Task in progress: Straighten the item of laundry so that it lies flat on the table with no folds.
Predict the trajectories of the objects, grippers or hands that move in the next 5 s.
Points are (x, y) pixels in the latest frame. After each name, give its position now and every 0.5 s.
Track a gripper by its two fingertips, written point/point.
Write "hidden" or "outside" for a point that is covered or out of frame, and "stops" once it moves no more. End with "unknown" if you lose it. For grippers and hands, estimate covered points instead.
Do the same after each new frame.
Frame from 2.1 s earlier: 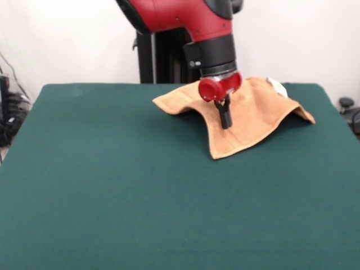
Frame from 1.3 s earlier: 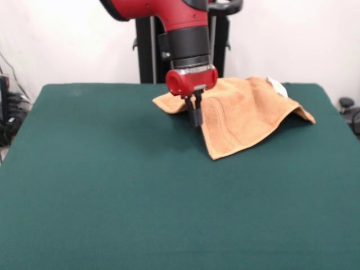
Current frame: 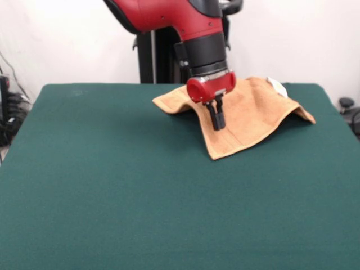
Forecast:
gripper: (221, 128)/(221, 128) (232, 131)/(232, 131) (232, 132)/(232, 132) (230, 132)/(230, 132) (230, 133)/(230, 133) stops

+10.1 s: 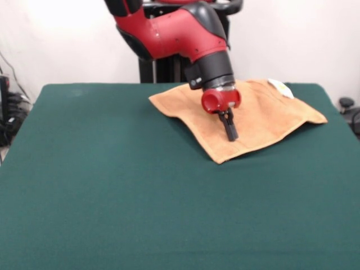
gripper: (235, 139)/(235, 139) (234, 140)/(234, 140) (235, 140)/(235, 140) (235, 140)/(235, 140) (235, 140)/(235, 140) (227, 137)/(227, 137) (197, 121)/(197, 121) (207, 121)/(207, 121) (231, 125)/(231, 125) stops

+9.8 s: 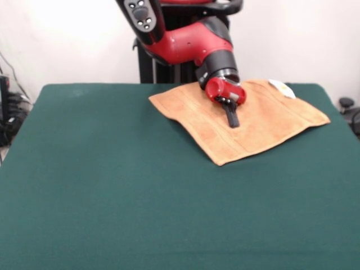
gripper: (236, 126)/(236, 126) (236, 126)/(236, 126) (237, 126)/(237, 126) (238, 128)/(238, 128) (241, 129)/(241, 129) (243, 130)/(243, 130) (246, 133)/(246, 133) (252, 137)/(252, 137) (252, 140)/(252, 140) (255, 148)/(255, 148) (255, 149)/(255, 149)

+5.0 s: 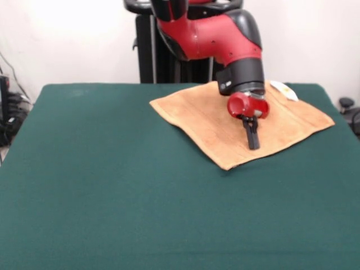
orange towel: (240, 119) (240, 119) (240, 119) (240, 119) (238, 119) (234, 117) (230, 116) (225, 113) (222, 112) stops
gripper: (255, 149)/(255, 149) (256, 150)/(256, 150) (255, 150)/(255, 150) (255, 150)/(255, 150) (253, 149)/(253, 149) (242, 146)/(242, 146) (231, 140)/(231, 140) (215, 135)/(215, 135) (208, 131)/(208, 131) (204, 127)/(204, 127) (202, 117)/(202, 117)

